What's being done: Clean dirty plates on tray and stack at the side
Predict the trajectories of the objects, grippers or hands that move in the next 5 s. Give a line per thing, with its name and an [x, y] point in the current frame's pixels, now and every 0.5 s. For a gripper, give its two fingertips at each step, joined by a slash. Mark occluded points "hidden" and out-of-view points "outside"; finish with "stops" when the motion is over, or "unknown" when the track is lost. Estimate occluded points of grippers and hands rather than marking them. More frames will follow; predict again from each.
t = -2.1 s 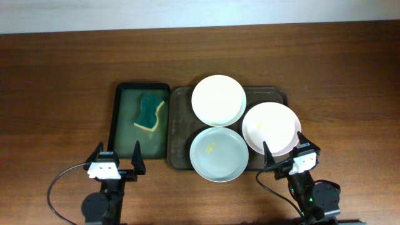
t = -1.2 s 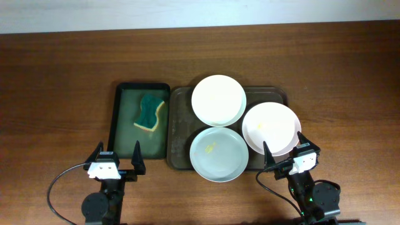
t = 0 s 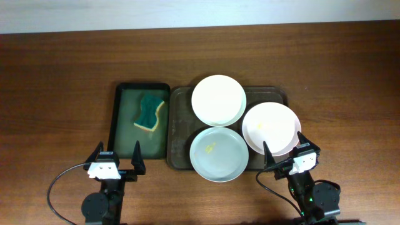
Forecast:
robot's left gripper: [103, 142]/[137, 142] [103, 142]/[137, 142] [103, 142]/[136, 141] [105, 134]/[140, 138] [122, 109]/[135, 109] [124, 115]/[140, 112] [132, 124]/[159, 125] [143, 130]/[151, 131] [145, 125]/[151, 126] [135, 100]/[163, 102] [149, 115]/[150, 115]
robot's right gripper: [265, 142]/[297, 133] [265, 142]/[297, 133] [265, 142]/[297, 133] [272, 147]/[305, 135] [261, 126]/[292, 119] [256, 158]/[272, 161] [248, 162]/[268, 164] [247, 161]/[269, 162] [244, 160]/[271, 162] stops

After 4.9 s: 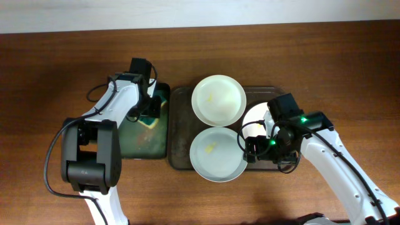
robot's left gripper: [143, 114]/[156, 115] [152, 115]/[153, 115] [147, 115]/[159, 115] [153, 118]/[154, 118] [146, 113]/[164, 113] [146, 113]/[164, 113] [146, 113]/[164, 113] [146, 113]/[164, 113] [146, 113]/[164, 113] [151, 113]/[159, 113] [149, 111]/[160, 112]
robot's right gripper: [244, 158]/[273, 160] [244, 158]/[273, 160] [244, 158]/[273, 160] [244, 158]/[273, 160] [248, 162]/[264, 164] [245, 163]/[254, 165] [247, 162]/[253, 164] [246, 162]/[253, 164] [247, 163]/[251, 164] [249, 165]/[249, 165] [245, 160]/[245, 160]

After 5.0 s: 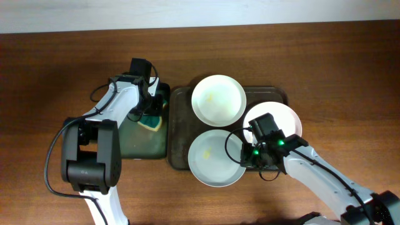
green and yellow sponge: [151, 116] [148, 117] [134, 105] [139, 104] [143, 112] [143, 108] [145, 109] [168, 117] [184, 134] [192, 139] [193, 146]
light blue plate: [217, 158] [219, 151] [209, 153] [208, 153] [208, 153] [208, 153] [208, 153] [208, 153] [208, 153] [207, 155] [206, 155]
robot's left gripper: [149, 111]/[160, 112] [150, 113]/[150, 113] [134, 99]/[134, 99] [140, 98]/[140, 98] [144, 108]/[144, 108] [146, 103]/[146, 103] [149, 103]/[149, 103] [170, 111]/[170, 111] [190, 131]/[190, 131] [197, 138]/[197, 138] [195, 145]/[195, 145]
robot's right gripper: [245, 160]/[245, 160] [247, 147]/[247, 147] [236, 149]/[236, 149] [234, 143]/[237, 143] [231, 152]/[241, 152] [232, 160]/[243, 160] [231, 159]/[243, 160] [236, 160]/[238, 160] [232, 157]/[239, 158] [234, 158]/[237, 158] [234, 157]/[234, 157]

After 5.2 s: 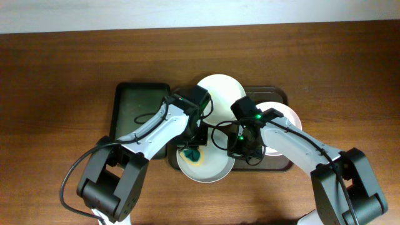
green and yellow sponge: [193, 150] [196, 149] [199, 148] [205, 147] [205, 145] [201, 146] [201, 141] [207, 128] [170, 120] [132, 118] [129, 121]
light blue plate: [206, 154] [207, 152] [209, 150] [207, 152] [207, 153] [206, 153] [207, 150] [209, 145] [209, 145] [208, 146] [206, 142]
pale green plate: [219, 100] [219, 99] [220, 98] [220, 98] [220, 98] [220, 98] [220, 97] [222, 93] stops
robot's left gripper: [196, 147]/[196, 147] [200, 146]/[200, 146] [202, 145]/[202, 145] [216, 152]/[216, 152] [201, 134]/[201, 134] [199, 142]/[199, 142] [202, 136]/[202, 136] [211, 125]/[211, 125] [189, 111]/[189, 111] [130, 112]/[130, 112] [131, 111]/[131, 111]

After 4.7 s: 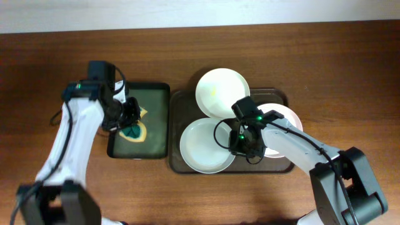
green and yellow sponge: [134, 126] [126, 117] [124, 112] [121, 113] [120, 114] [119, 114] [119, 114] [119, 114] [119, 114] [120, 114] [127, 114]
light blue plate: [208, 146] [205, 140] [192, 112] [156, 92] [147, 82] [145, 78] [194, 85] [314, 93] [323, 102] [319, 100] [319, 100]
robot's left gripper: [136, 122]/[136, 122] [126, 112]/[126, 112] [126, 108]/[126, 108] [124, 108]/[124, 108] [121, 109]/[121, 109] [121, 110]/[121, 110] [121, 109]/[121, 109] [120, 109]/[120, 109] [120, 109]/[120, 109] [120, 109]/[120, 109] [129, 109]/[129, 109]
robot's right gripper: [234, 152]/[238, 153] [234, 148]/[234, 148] [224, 113]/[224, 113] [184, 91]/[184, 91] [173, 63]/[173, 63] [170, 64]/[170, 64] [227, 61]/[227, 61] [369, 106]/[369, 106] [343, 113]/[347, 116] [295, 84]/[306, 88] [246, 91]/[254, 90]

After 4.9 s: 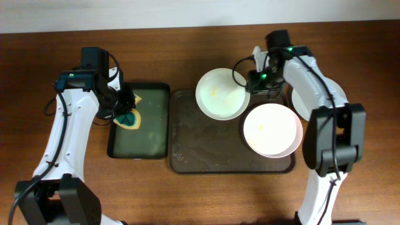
green and yellow sponge: [127, 114] [127, 114] [148, 115] [169, 116] [184, 117] [189, 119] [193, 120] [197, 121] [204, 125] [180, 120] [122, 105]
pale green plate: [223, 94] [224, 97] [216, 109] [207, 121] [203, 128] [205, 128] [206, 127] [206, 127] [207, 127] [207, 128] [206, 121]
robot's left gripper: [130, 109]/[130, 109] [129, 108]/[129, 108] [141, 103]/[141, 103] [171, 105]/[171, 105] [185, 115]/[185, 115] [187, 115]/[187, 115] [194, 114]/[194, 114] [200, 116]/[200, 116] [219, 123]/[219, 123] [191, 106]/[191, 106] [120, 100]/[120, 100]
robot's right gripper: [247, 90]/[256, 89] [249, 95]/[249, 95] [240, 118]/[241, 118] [230, 127]/[240, 127] [229, 123]/[237, 123] [231, 128]/[231, 128] [231, 128]/[231, 128] [232, 128]/[232, 128] [235, 129]/[235, 129] [228, 128]/[235, 128] [230, 127]/[230, 127]

